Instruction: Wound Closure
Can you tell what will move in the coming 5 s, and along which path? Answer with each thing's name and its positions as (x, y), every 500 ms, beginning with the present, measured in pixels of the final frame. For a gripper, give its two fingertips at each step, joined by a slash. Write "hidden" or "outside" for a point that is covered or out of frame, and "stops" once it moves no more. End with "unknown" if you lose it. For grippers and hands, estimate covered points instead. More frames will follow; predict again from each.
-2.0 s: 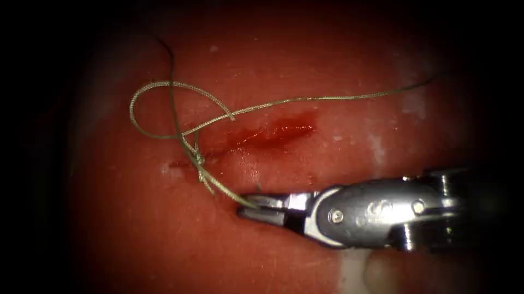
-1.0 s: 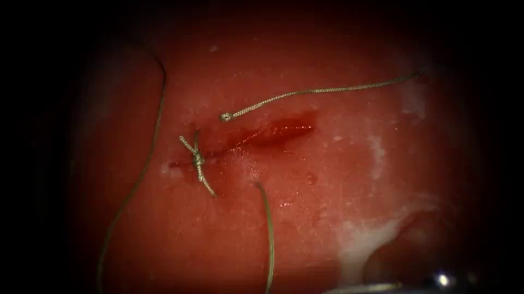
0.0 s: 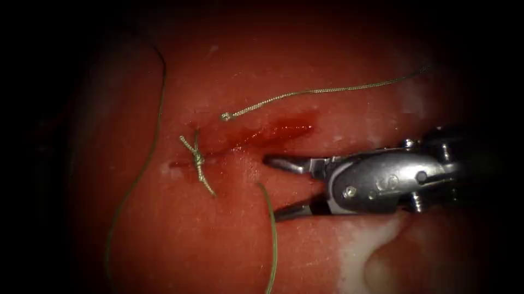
green suture thread: (229, 143) (216, 143) (203, 143) (195, 143) (195, 143) (194, 143) (188, 143) (185, 143) (187, 145) stops
left gripper: outside outside outside (60, 130)/(60, 152) (64, 131)/(64, 155) (65, 131)/(65, 155) (63, 131)/(63, 155) (65, 132)/(65, 156) (66, 133)/(66, 157) (67, 134)/(67, 158) (71, 138)/(70, 161)
right gripper: (264, 160)/(269, 217) outside outside outside (272, 176)/(282, 243) (242, 174)/(251, 227) outside outside outside (299, 176)/(305, 247) (240, 175)/(245, 232)

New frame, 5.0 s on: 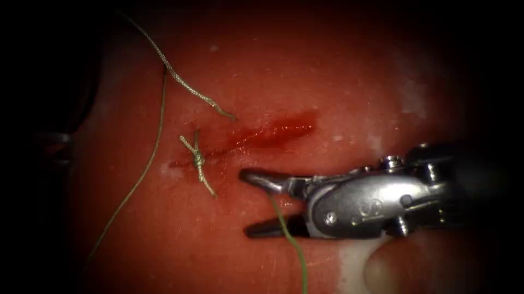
green suture thread: (190, 147) (188, 151) (205, 140) (205, 146) (209, 150) (222, 154) (259, 155) (260, 155) (257, 154) stops
curved suture needle: (93, 94) (96, 94) (100, 94) (106, 101) hidden hidden hidden hidden hidden hidden hidden
left gripper: (71, 138)/(70, 161) (74, 139)/(73, 162) (79, 143)/(78, 167) (93, 152)/(93, 174) outside outside outside (160, 153)/(161, 212) (161, 159)/(161, 218) (165, 171)/(165, 230) (238, 212)/(233, 273)
right gripper: (240, 175)/(245, 232) (233, 256)/(234, 271) outside outside outside (275, 270)/(278, 286) (357, 177)/(360, 239) (301, 93)/(287, 143) (257, 47)/(253, 56) (227, 32)/(224, 40) (232, 25)/(228, 32)

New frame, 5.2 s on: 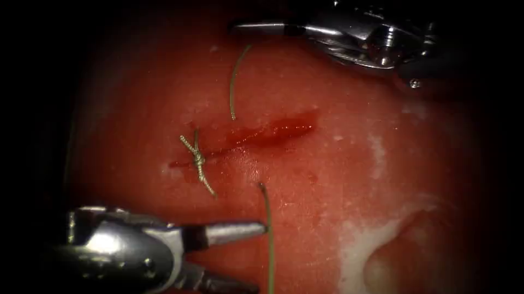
green suture thread: (254, 151) (254, 151) (252, 151) (245, 154) (239, 155) (236, 156) (239, 158) (245, 158) (247, 151) stops
left gripper: (267, 228)/(260, 290) (310, 278)/(308, 287) (290, 281)/(288, 292) (278, 229)/(275, 243) (273, 204)/(271, 220) (273, 200)/(271, 217) (258, 179)/(257, 221) (238, 153)/(238, 231) (226, 159)/(228, 241) (209, 185)/(210, 236) (194, 204)/(193, 229)
right gripper: (234, 22)/(230, 29) (258, 19)/(251, 36) (296, 12)/(281, 50) (289, 89)/(290, 154) (254, 114)/(262, 187) (212, 147)/(220, 193) (231, 157)/(235, 179) (275, 139)/(276, 150) (283, 138)/(284, 149) (287, 140)/(288, 151) (290, 142)/(291, 153)

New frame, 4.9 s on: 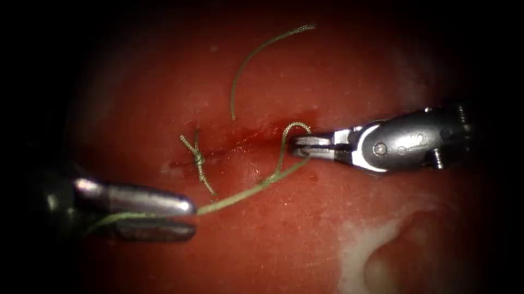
green suture thread: (247, 152) (247, 150) (251, 151) (251, 157) (253, 155) (251, 140) (252, 134) (257, 136) (258, 144) (251, 138) (248, 134)
left gripper: (195, 207)/(195, 233) (189, 194)/(187, 212) (156, 187)/(155, 205) (158, 215)/(156, 233) (189, 205)/(187, 223) (218, 142)/(216, 159) (240, 119)/(240, 132) (257, 152)/(256, 164) (264, 182)/(263, 196) (253, 116)/(253, 132) (256, 88)/(256, 103)
right gripper: (290, 141)/(291, 152) (291, 146)/(292, 157) (363, 154)/(376, 231) (371, 117)/(373, 129) (286, 85)/(289, 98) (232, 130)/(235, 143) (225, 156)/(229, 169) (205, 105)/(210, 163) (216, 84)/(216, 150) (199, 118)/(202, 183) (192, 137)/(199, 203)

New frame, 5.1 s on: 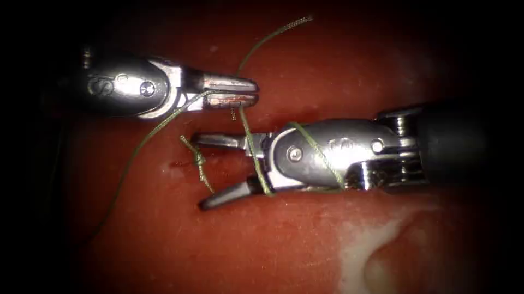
green suture thread: (247, 133) (245, 134) (242, 135) (241, 133) (238, 120) (235, 113) (232, 109) (232, 107) (230, 108) (228, 107) (227, 101)
left gripper: (258, 86)/(257, 100) (245, 115)/(244, 129) (238, 141)/(237, 154) (255, 143)/(254, 155) (276, 116)/(276, 129) (286, 101)/(286, 114) (288, 93)/(288, 106) (291, 91)/(290, 103) (282, 93)/(282, 105) (253, 79)/(253, 91) (229, 24)/(229, 38)
right gripper: (192, 140)/(200, 206) (223, 116)/(226, 175) (248, 95)/(245, 146) (261, 77)/(246, 112) (277, 50)/(258, 70) (270, 37)/(254, 51) (255, 31)/(237, 45) (257, 18)/(240, 32) (251, 14)/(236, 27) (251, 34)/(245, 41) (245, 88)/(238, 98)

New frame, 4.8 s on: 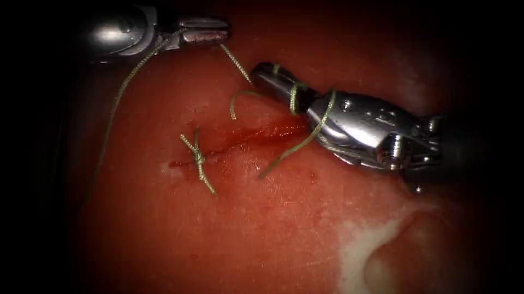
green suture thread: (225, 98) (229, 105) (230, 108) (232, 110) (235, 121) (242, 131) (248, 135) (246, 137) (244, 140) (242, 142) (233, 127)
right gripper: (259, 66)/(251, 75) (225, 122)/(217, 132) (223, 153)/(215, 162) (228, 177)/(221, 186) (234, 194)/(226, 203) (242, 210)/(234, 219) (247, 225)/(239, 234) (248, 218)/(232, 244) (249, 212)/(225, 254) (250, 205)/(218, 265) (207, 135)/(189, 178)

